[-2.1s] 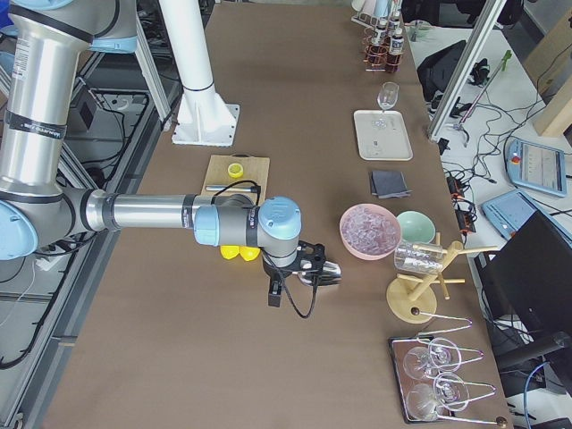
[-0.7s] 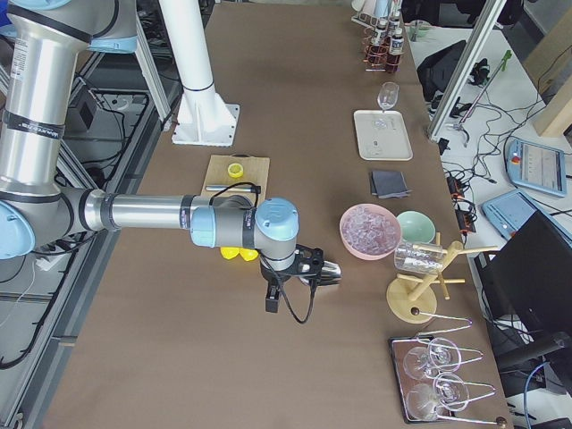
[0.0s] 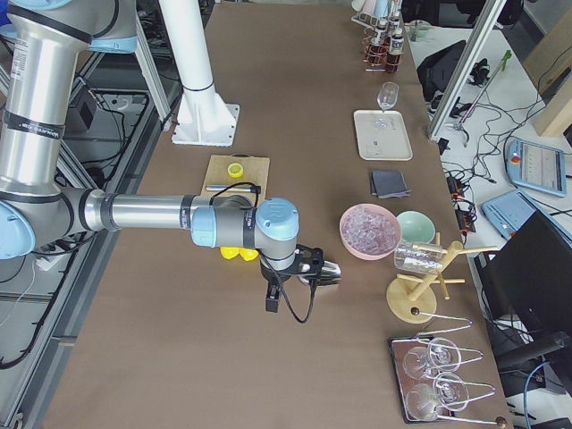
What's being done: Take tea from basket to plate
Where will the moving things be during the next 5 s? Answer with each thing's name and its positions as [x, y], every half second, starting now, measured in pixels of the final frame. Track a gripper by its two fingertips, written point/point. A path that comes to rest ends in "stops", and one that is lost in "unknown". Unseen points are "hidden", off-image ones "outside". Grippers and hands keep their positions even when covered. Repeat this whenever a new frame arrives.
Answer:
copper wire basket: [382, 48] [382, 48] [382, 48] [382, 48] [382, 48] [382, 48] [382, 47] [379, 40] [370, 27] [355, 20] [324, 35]
tea bottle: [394, 51] [394, 51] [394, 51] [394, 51] [394, 51] [395, 50] [395, 49] [394, 43] [384, 29] [368, 22] [339, 36]
tea bottle: [377, 44] [377, 44] [377, 44] [377, 44] [377, 44] [377, 43] [377, 42] [374, 35] [363, 21] [346, 14] [316, 27]
tea bottle: [391, 36] [391, 36] [391, 36] [391, 36] [391, 36] [391, 35] [391, 34] [387, 28] [376, 16] [360, 9] [333, 19]
robot's left gripper: outside outside outside outside outside/[385, 1] [399, 0]/[386, 4] [395, 3]/[391, 4] outside outside outside outside

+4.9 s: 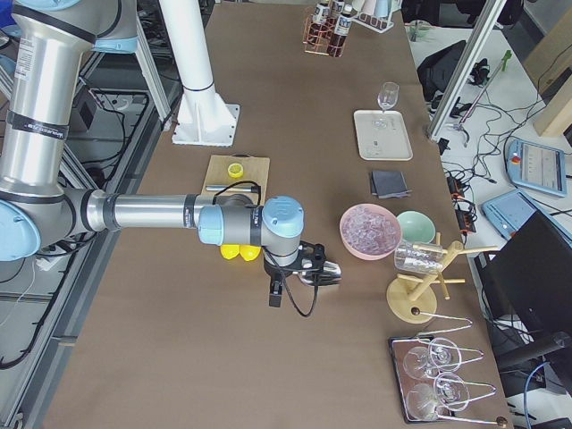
copper wire basket: [324, 33] [319, 48] [314, 64] [309, 78] [303, 86] [297, 93] [293, 100] [295, 107] [297, 114] stops
tea bottle: [340, 33] [334, 50] [328, 67] [322, 84] [316, 92] [311, 101] [306, 109] [307, 113] [307, 118] stops
tea bottle: [317, 24] [312, 40] [306, 56] [301, 71] [295, 78] [289, 86] [284, 93] [285, 98] [287, 104] stops
tea bottle: [333, 17] [328, 31] [324, 45] [319, 59] [314, 67] [309, 75] [305, 82] [306, 87] [308, 93] stops
robot's left gripper: outside outside [320, 13]/[315, 14] [312, 30]/[307, 30] [308, 43]/[303, 43] [302, 49]/[297, 48] [303, 52]/[298, 51] [303, 59]/[298, 58] stops
robot's right gripper: [280, 272]/[276, 302] [280, 271]/[276, 301] [280, 271]/[276, 301] [281, 266]/[279, 295] [283, 258]/[283, 286] [290, 237]/[290, 265] [307, 202]/[305, 228] [326, 160]/[322, 182] [336, 127]/[330, 146] [336, 106]/[328, 122] [333, 95]/[324, 109]

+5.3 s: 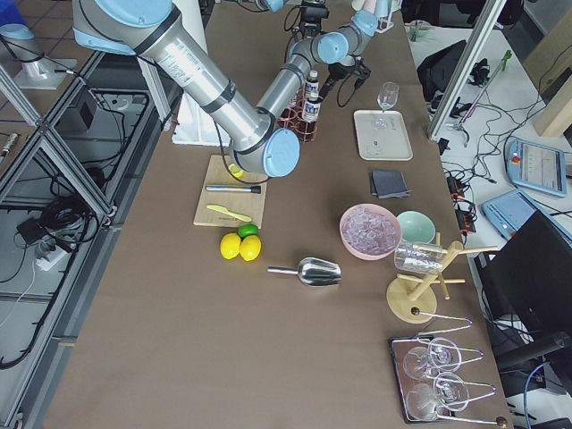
copper wire basket: [299, 115] [299, 115] [299, 115] [299, 115] [299, 115] [300, 113] [302, 109] [304, 102] [309, 73] [330, 54] [346, 42]
tea bottle: [308, 119] [308, 118] [308, 118] [310, 113] [311, 107] [317, 102] [343, 105] [367, 109] [380, 135] [383, 130] [383, 129]
tea bottle: [288, 105] [288, 105] [288, 105] [288, 105] [288, 104] [289, 103] [292, 98] [295, 91] [302, 66] [322, 44] [338, 33]
tea bottle: [309, 94] [309, 94] [309, 94] [309, 94] [309, 93] [310, 92] [312, 88] [314, 83] [320, 57] [335, 34] [350, 23]
robot's left gripper: [307, 61]/[302, 60] [307, 61]/[301, 61] [306, 61]/[301, 61] [306, 61]/[300, 60] [305, 61]/[300, 61] [305, 61]/[300, 61] [305, 61]/[300, 60] [308, 46]/[302, 46] [318, 19]/[313, 19] outside outside
robot's right gripper: [328, 89]/[319, 101] [322, 89]/[314, 99] [318, 91]/[311, 100] [315, 94]/[311, 99] [317, 92]/[313, 97] [321, 74]/[317, 79] [340, 56]/[335, 61] [375, 84]/[371, 90] [385, 112]/[382, 118] [388, 106]/[386, 113] [391, 106]/[389, 113]

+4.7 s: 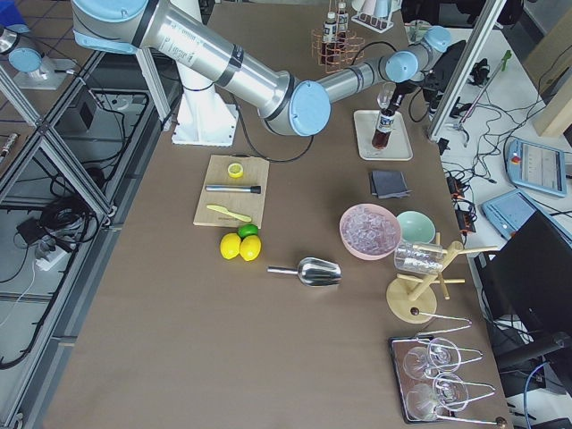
copper wire basket: [336, 48] [351, 39] [366, 30] [371, 32] [374, 36] [377, 40] [378, 42] [379, 45] [379, 47] stops
tea bottle: [328, 38] [343, 31] [357, 24] [363, 26] [367, 29] [371, 32] [373, 35] [374, 38] [374, 40] stops
tea bottle: [340, 27] [355, 21] [370, 16] [376, 19] [382, 23] [386, 26] [388, 28] [390, 30] [388, 32] [387, 35] [386, 37]
robot's left gripper: outside outside outside outside outside outside outside outside outside outside outside/[379, 1]
robot's right gripper: [389, 106]/[387, 112] [391, 106]/[389, 112] [389, 106]/[388, 113] [394, 96]/[389, 110] [387, 88]/[381, 105] [371, 121]/[367, 141] [341, 175]/[343, 197] [303, 241]/[309, 268] [271, 273]/[272, 304] [262, 281]/[260, 313] [262, 281]/[260, 313]

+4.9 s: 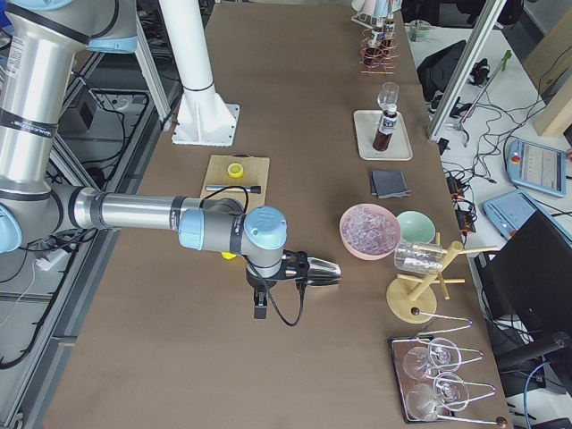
robot's left gripper: outside/[380, 1] outside/[379, 0] outside outside outside outside outside outside outside outside outside

